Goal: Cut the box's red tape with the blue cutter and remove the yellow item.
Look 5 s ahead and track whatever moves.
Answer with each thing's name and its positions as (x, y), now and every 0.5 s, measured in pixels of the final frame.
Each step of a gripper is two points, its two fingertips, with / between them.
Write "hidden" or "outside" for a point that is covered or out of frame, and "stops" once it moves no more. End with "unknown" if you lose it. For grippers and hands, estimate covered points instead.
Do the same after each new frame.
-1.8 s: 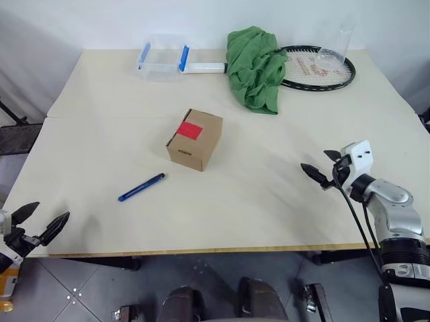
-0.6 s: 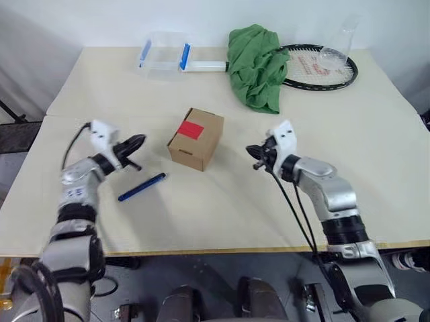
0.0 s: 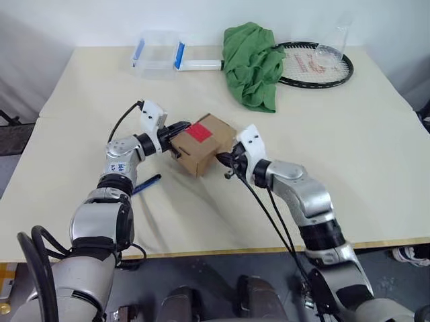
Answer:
cardboard box with red tape: (204, 145) (211, 132) (214, 141) (213, 142) (212, 142) (225, 160) (245, 176) (257, 177) (261, 176) (259, 176) (257, 176)
blue cutter: (139, 188) (142, 187) (141, 187) (140, 187) (139, 188) (144, 184) hidden hidden (152, 180) (149, 181) (146, 182)
left gripper: (190, 123)/(189, 126) (193, 141)/(193, 144) (171, 134)/(170, 136) (173, 139)/(172, 142) (180, 149)/(180, 151) (197, 155)/(196, 158) (216, 161)/(216, 164) (227, 161)/(226, 164) (218, 146)/(218, 149) (164, 153)/(171, 166) (132, 166)/(144, 187)
right gripper: (216, 156)/(217, 154) (206, 161)/(207, 158) (235, 131)/(236, 128) (241, 132)/(242, 129) (242, 141)/(242, 139) (248, 180)/(249, 176) (263, 204)/(264, 201) (276, 207)/(277, 204) (293, 201)/(294, 198) (308, 185)/(317, 169) (298, 179)/(312, 153)

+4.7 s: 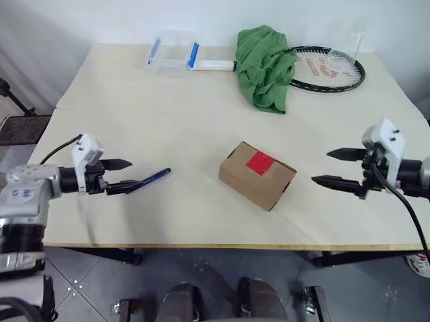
blue cutter: (146, 182) (146, 182) (146, 182) (146, 182) (146, 182) (148, 185) (151, 194) (157, 208) stops
left gripper: (132, 164)/(145, 183) (131, 168)/(142, 189) (130, 173)/(140, 196) (130, 176)/(138, 200) (136, 178)/(140, 197) (138, 186)/(139, 195) (141, 195)/(141, 201) (146, 208)/(146, 214) (148, 201)/(148, 217) (148, 193)/(147, 220) (149, 199)/(148, 217)
right gripper: (311, 178)/(327, 154) (289, 179)/(303, 153) (267, 181)/(279, 152) (249, 183)/(261, 152) (251, 181)/(262, 151) (248, 182)/(259, 151) (239, 184)/(248, 152) (222, 193)/(228, 158) (218, 194)/(224, 159) stops

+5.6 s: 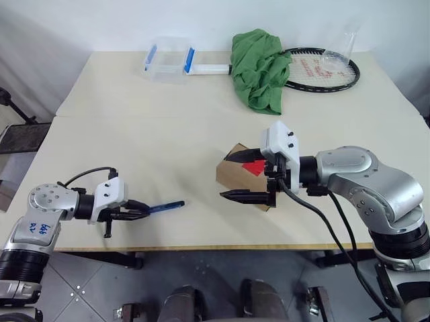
blue cutter: (158, 209) (167, 219) (174, 225) (176, 225) (177, 226) (186, 207) (196, 181) (206, 154) (208, 149) (207, 149) (214, 135)
left gripper: (150, 207)/(150, 214) (159, 217)/(158, 224) (166, 223)/(165, 230) (168, 224)/(166, 231) (169, 225)/(168, 231) (178, 208)/(178, 214) (186, 184)/(187, 190) (193, 160)/(196, 166) (194, 156)/(197, 162) (192, 157)/(195, 162) (130, 155)/(153, 179)
right gripper: (220, 194)/(224, 159) (209, 207)/(212, 190) (197, 218)/(199, 214) (187, 218)/(189, 215) (177, 219)/(179, 215) (186, 196)/(186, 190) (189, 179)/(189, 174) (193, 162)/(192, 158) (198, 159)/(196, 156) (200, 156)/(198, 153) (218, 136)/(217, 132)

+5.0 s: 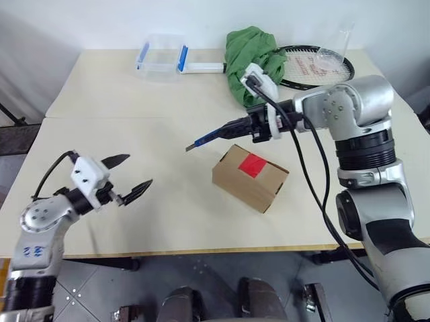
cardboard box with red tape: (251, 178) (256, 178) (256, 178) (257, 178) (258, 180) (260, 180) (260, 180) (260, 181) (261, 182) stops
blue cutter: (214, 135) (242, 106) (277, 121) (271, 140) (274, 142) (278, 144) (283, 142) (282, 148) (287, 152) (289, 152) (294, 156)
left gripper: (130, 155)/(153, 179) (212, 162)/(226, 188) (243, 158)/(243, 161) (243, 162)/(242, 165) (241, 162)/(241, 164) (243, 162)/(242, 164) (243, 162)/(243, 164) (243, 161)/(243, 164) (245, 162)/(244, 164) (248, 165)/(247, 167) (253, 167)/(251, 170)
right gripper: (218, 136)/(217, 132) (251, 111)/(249, 105) (280, 125)/(280, 120) (271, 144)/(271, 140) (274, 146)/(274, 141) (278, 148)/(278, 143) (283, 146)/(283, 142) (283, 152)/(284, 148) (287, 157)/(287, 152) (289, 156)/(289, 152) (294, 163)/(294, 158)

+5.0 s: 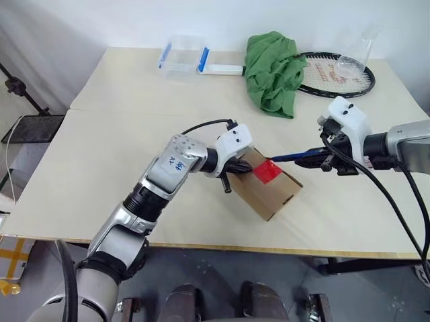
blue cutter: (294, 156) (297, 160) (301, 163) (302, 163) (295, 155) (288, 147) (289, 149) (289, 152) (284, 146) stops
right gripper: (294, 163)/(294, 158) (299, 168)/(299, 163) (303, 172)/(304, 167) (304, 172)/(305, 167) (296, 163)/(297, 159) (288, 154)/(289, 150) (288, 157)/(289, 153) (289, 159)/(290, 155) (284, 154)/(285, 150) (283, 153)/(283, 149) (281, 152)/(282, 148)

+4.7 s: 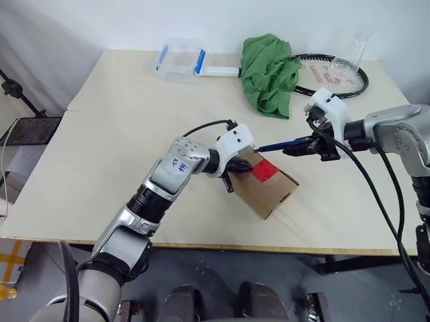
blue cutter: (282, 145) (281, 144) (283, 145) (286, 145) (286, 150) (286, 148) (285, 146) (289, 152) (291, 153) (292, 157) (299, 164)
right gripper: (282, 152)/(283, 148) (281, 152)/(282, 148) (283, 152)/(283, 148) (284, 152)/(285, 148) (284, 158)/(284, 154) (285, 156)/(286, 152) (284, 153)/(285, 149) (289, 159)/(290, 155) (291, 159)/(292, 155) (293, 164)/(293, 160) (299, 172)/(300, 168)

